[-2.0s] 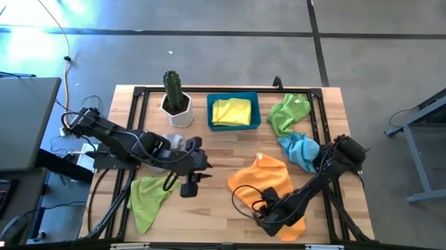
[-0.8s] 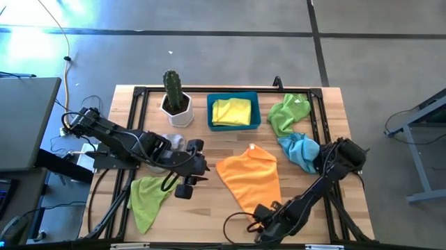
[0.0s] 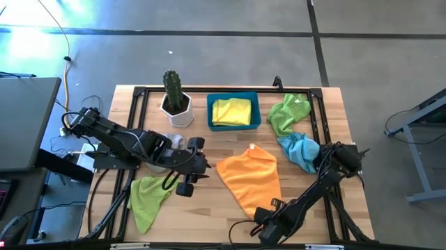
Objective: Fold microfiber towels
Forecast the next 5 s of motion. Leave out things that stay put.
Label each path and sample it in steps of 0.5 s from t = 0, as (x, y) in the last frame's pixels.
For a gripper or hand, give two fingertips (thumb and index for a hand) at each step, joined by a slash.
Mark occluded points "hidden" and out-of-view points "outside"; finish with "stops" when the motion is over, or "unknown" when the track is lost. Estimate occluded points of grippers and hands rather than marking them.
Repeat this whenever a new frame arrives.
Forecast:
orange microfiber towel: (252, 182) (253, 181) (252, 178) (251, 175) (252, 176) (254, 182) (253, 188) (250, 188) (237, 188) (221, 177) (224, 166)
robot's left gripper: (210, 169)/(209, 176) (213, 168)/(211, 175) (232, 180)/(229, 186) (251, 190)/(249, 197) (254, 193)/(251, 200) (244, 185)/(242, 192) (235, 187)/(234, 189) (215, 179)/(215, 179) (191, 161)/(191, 162) (182, 155)/(182, 155) (186, 138)/(186, 138)
robot's right gripper: (266, 225)/(267, 223) (267, 222)/(267, 222) (268, 204)/(268, 204) (266, 196)/(266, 196) (265, 192)/(265, 192) (269, 190)/(269, 190) (271, 191)/(271, 191) (272, 190)/(272, 190) (261, 183)/(261, 183) (249, 175)/(249, 175) (257, 152)/(257, 152)

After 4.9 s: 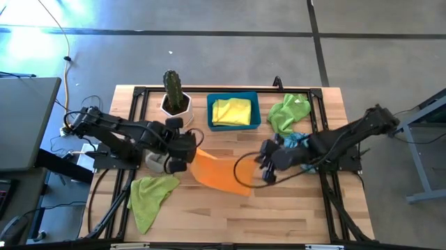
orange microfiber towel: (222, 172) (229, 143) (234, 140) (235, 151) (234, 162) (233, 172) (228, 170) stops
robot's left gripper: (185, 144)/(185, 144) (186, 121)/(186, 121) (193, 119)/(193, 119) (193, 175)/(193, 175) (195, 179)/(195, 179) (202, 167)/(202, 167) (200, 156)/(200, 156) (205, 155)/(205, 155) (203, 152)/(203, 156) (191, 154)/(190, 161) (191, 165)/(190, 171)
robot's right gripper: (255, 159)/(255, 159) (264, 130)/(264, 130) (272, 130)/(272, 130) (263, 189)/(263, 189) (265, 196)/(265, 196) (264, 174)/(264, 174) (262, 159)/(262, 159) (263, 160)/(263, 160) (266, 163)/(269, 159) (258, 168)/(261, 164) (256, 178)/(259, 174)

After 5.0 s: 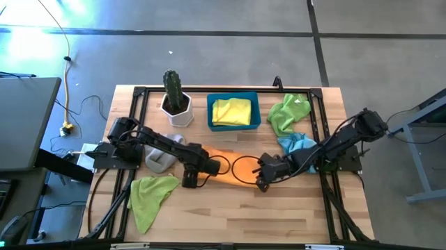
orange microfiber towel: (227, 167) (229, 166) (230, 166) (229, 167) (229, 167) (229, 167) (230, 167) (230, 167) (234, 167) (240, 167) (246, 167)
robot's left gripper: (191, 165)/(190, 171) (188, 164)/(188, 171) (195, 166)/(194, 173) (202, 163)/(201, 169) (199, 165)/(198, 172) (200, 167)/(200, 173) (200, 166)/(199, 173) (200, 167)/(200, 173) (204, 167)/(204, 174) (206, 163)/(206, 169) (191, 160)/(192, 167)
robot's right gripper: (256, 178)/(259, 174) (267, 175)/(270, 171) (264, 174)/(266, 170) (271, 171)/(277, 168) (264, 174)/(272, 171) (258, 177)/(266, 174) (265, 174)/(271, 171) (265, 172)/(272, 170) (265, 170)/(269, 169) (269, 169)/(270, 169) (285, 167)/(285, 167)

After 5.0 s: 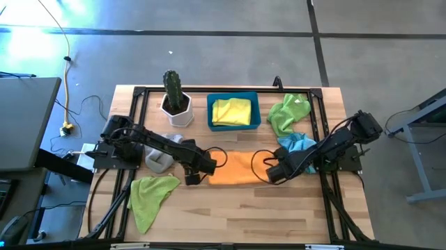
orange microfiber towel: (246, 167) (251, 168) (240, 169) (234, 169) (231, 169) stops
robot's left gripper: (191, 160)/(192, 167) (189, 165)/(191, 172) (182, 163)/(184, 170) (175, 156)/(175, 164) (171, 154)/(171, 161) (172, 152)/(172, 160) (177, 151)/(178, 159) (193, 162)/(193, 170) (210, 168)/(210, 175) stops
robot's right gripper: (285, 167)/(285, 167) (280, 172)/(280, 172) (246, 171)/(246, 171) (223, 171)/(223, 171) (216, 167)/(216, 167) (214, 169)/(219, 167) (237, 156)/(242, 151) (262, 162)/(266, 157) (248, 178)/(253, 176) (245, 176)/(250, 174) (248, 173)/(253, 171)

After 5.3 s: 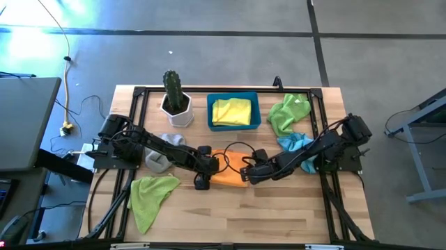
orange microfiber towel: (229, 168) (229, 168) (229, 168) (227, 166) (222, 153) (217, 129) (215, 110) (219, 107) (224, 109) (230, 110) (233, 111)
human hand: outside outside outside outside outside outside outside (409, 193)/(405, 199) (409, 153)/(406, 159) (402, 138)/(400, 146) (388, 102)/(387, 108)
robot's left gripper: (210, 169)/(210, 175) (210, 169)/(210, 176) (210, 169)/(210, 175) (207, 166)/(209, 173) (201, 156)/(203, 163) (185, 119)/(188, 126) (176, 106)/(180, 113) stops
robot's right gripper: (246, 171)/(253, 169) (241, 171)/(249, 170) (244, 169)/(245, 168) (244, 168)/(244, 168) (231, 148)/(231, 148) (224, 112)/(224, 112) (216, 93)/(216, 93) (225, 101)/(225, 101) (241, 104)/(241, 104) (242, 103)/(243, 102) (249, 105)/(254, 101)

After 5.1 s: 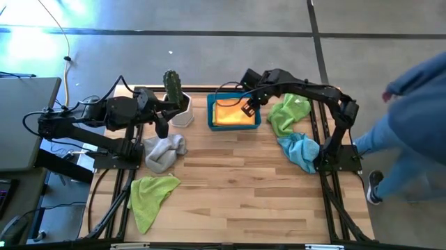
gray microfiber towel: (164, 152) (164, 152) (164, 152) (164, 152) (171, 153) (210, 175) (203, 171) (198, 169) stops
robot's left gripper: (176, 104)/(180, 110) (180, 134)/(183, 139) (163, 150)/(167, 156) (156, 150)/(161, 154) (166, 156)/(167, 156) (205, 165)/(205, 165) (198, 165)/(199, 166) (199, 170)/(200, 178) (205, 182)/(204, 189) (203, 189)/(203, 196) (207, 186)/(207, 192)
robot's right gripper: (253, 107)/(257, 103) (248, 121)/(252, 116) (237, 133)/(240, 127) (240, 146)/(243, 140) (240, 152)/(244, 146) (239, 151)/(243, 144) (241, 154)/(245, 147) (242, 155)/(246, 148) (245, 154)/(249, 147) stops

